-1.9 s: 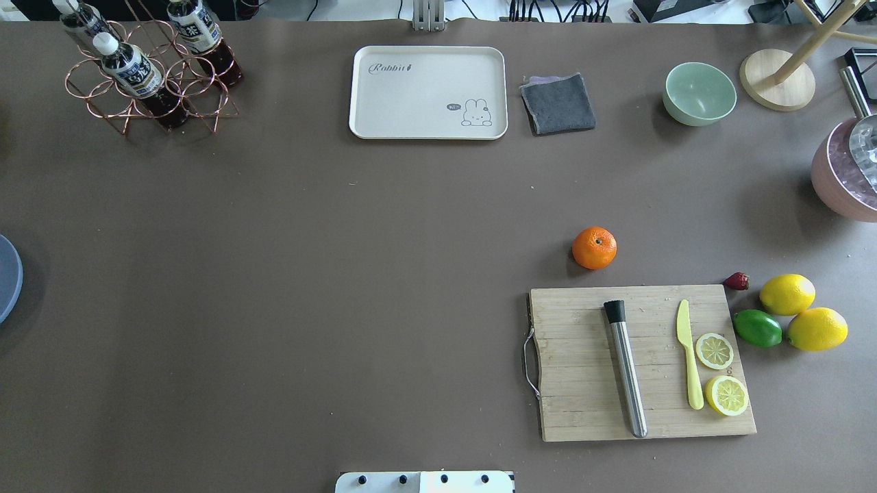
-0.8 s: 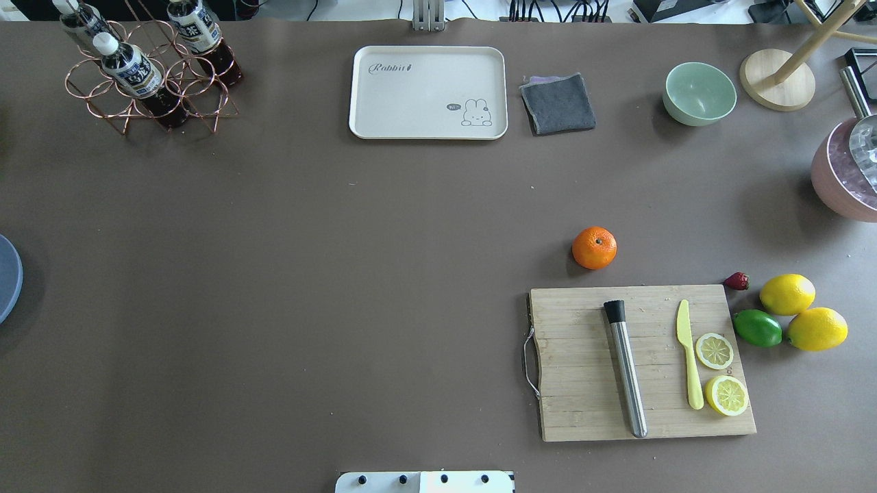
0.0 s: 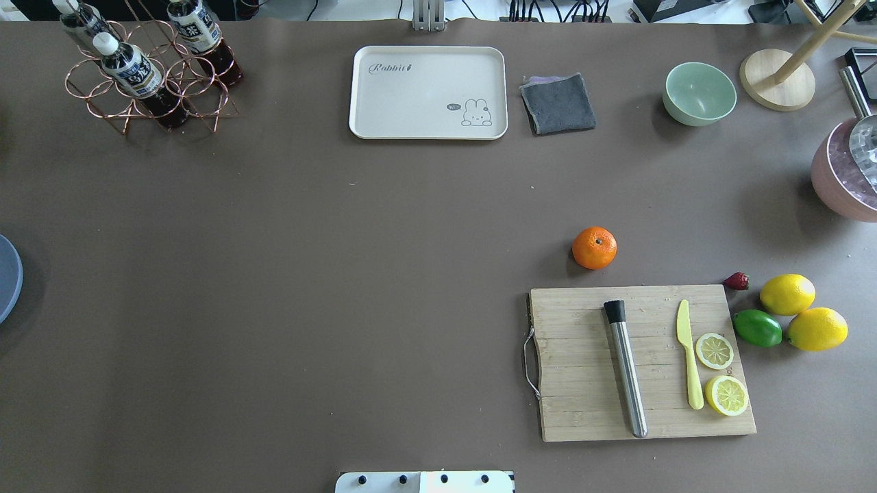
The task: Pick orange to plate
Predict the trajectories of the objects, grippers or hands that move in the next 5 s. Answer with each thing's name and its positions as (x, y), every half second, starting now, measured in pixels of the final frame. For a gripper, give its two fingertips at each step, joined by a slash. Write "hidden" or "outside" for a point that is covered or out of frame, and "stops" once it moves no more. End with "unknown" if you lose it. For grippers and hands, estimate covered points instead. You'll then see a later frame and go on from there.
blue plate: (0, 279) (0, 279) (0, 279) (0, 279) (0, 279) (0, 281) (0, 282) (0, 282) (50, 249) (171, 245) (320, 254)
robot's left gripper: outside outside outside outside outside outside outside outside outside (115, 253)/(117, 253) (266, 268)/(268, 267)
robot's right gripper: outside outside outside outside outside outside outside outside outside (785, 219)/(827, 211) (661, 217)/(708, 215)

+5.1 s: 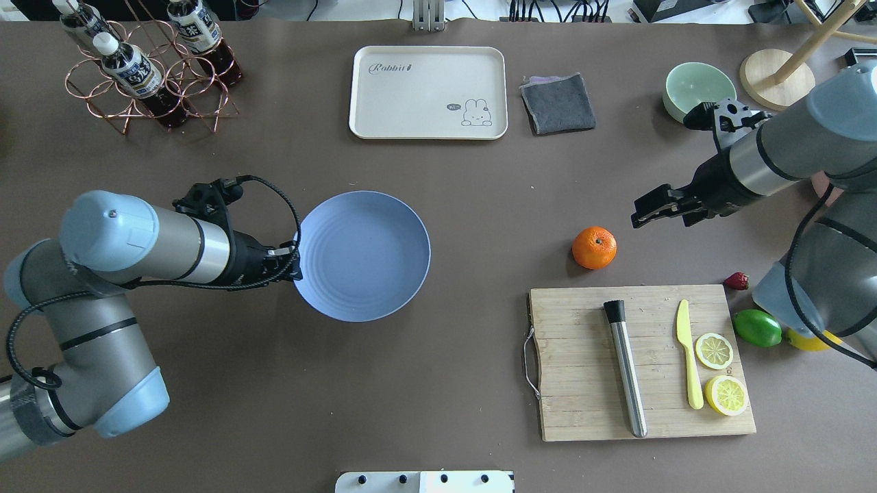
blue plate: (362, 256) (423, 288) (438, 292) stops
orange: (593, 248) (593, 248) (593, 248) (593, 248) (593, 248) (593, 248) (569, 247) (491, 282) (447, 301) (435, 300) (434, 300)
robot's left gripper: (298, 274)/(300, 274) (367, 308)/(369, 307) (380, 309)/(382, 308) (366, 315)/(395, 303) (355, 318)/(401, 300) (355, 318)/(400, 299) (357, 317)/(402, 298) (338, 302)/(384, 284) (270, 280)/(316, 267) (260, 273)/(306, 260) (261, 271)/(308, 257)
robot's right gripper: (637, 222)/(685, 220) (595, 248)/(643, 245) (582, 258)/(631, 253) (578, 250)/(627, 244) (574, 247)/(621, 242) (574, 247)/(612, 243) (555, 238)/(596, 235) (468, 278)/(511, 278) (424, 297)/(466, 298) (416, 296)/(456, 297) (411, 293)/(462, 293)

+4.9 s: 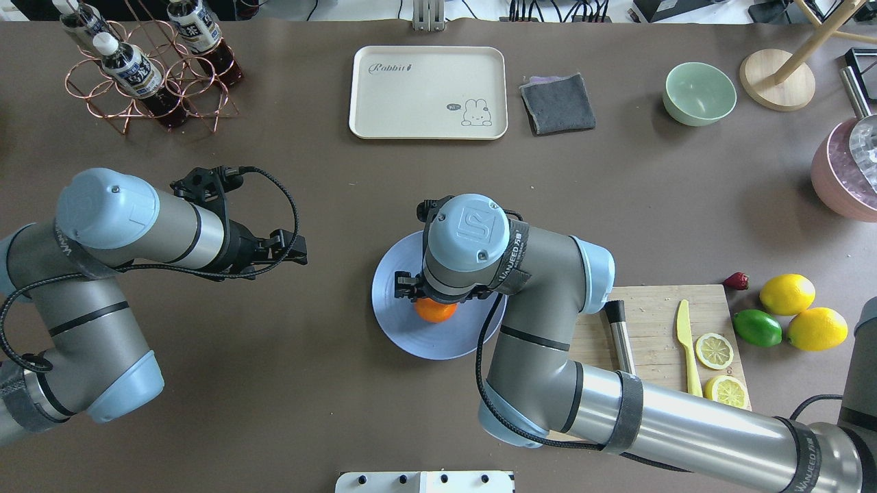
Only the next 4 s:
robot's left gripper: (261, 272)/(308, 258) (232, 247)/(279, 232) (90, 211)/(139, 207) outside outside outside outside outside outside
robot's right gripper: (414, 295)/(459, 296) (439, 262)/(492, 264) (605, 206)/(655, 200) (838, 213)/outside outside outside outside stops

